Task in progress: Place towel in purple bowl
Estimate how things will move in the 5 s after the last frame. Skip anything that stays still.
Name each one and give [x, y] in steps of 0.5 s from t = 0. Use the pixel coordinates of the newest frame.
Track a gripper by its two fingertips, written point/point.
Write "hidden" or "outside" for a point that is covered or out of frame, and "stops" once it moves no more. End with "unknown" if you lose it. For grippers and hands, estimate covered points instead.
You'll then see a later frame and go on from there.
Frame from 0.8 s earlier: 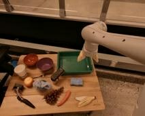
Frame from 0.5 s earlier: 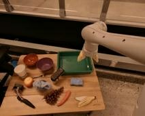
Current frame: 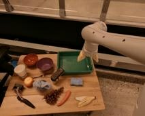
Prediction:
robot's right gripper: [80, 60]/[98, 61] [80, 60]/[98, 61] [80, 60]/[98, 61] [79, 60]/[96, 60] [64, 60]/[81, 58] [62, 60]/[78, 57] [55, 68]/[71, 64] [45, 75]/[61, 71] [44, 76]/[60, 71] [41, 79]/[57, 74] [40, 81]/[55, 76]

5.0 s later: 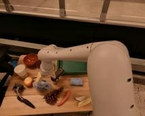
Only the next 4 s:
light blue towel: [42, 85] [43, 85] [41, 84] [41, 80] [45, 69] [48, 60] [47, 58] [46, 58] [45, 58]
robot's right gripper: [40, 81]/[55, 76] [36, 86]/[52, 81] [39, 85]/[49, 82] [44, 81]/[45, 81] [47, 72]/[48, 72] [52, 59]/[53, 59] [52, 57]/[53, 57] [47, 56]/[50, 55] [42, 59]/[53, 57]

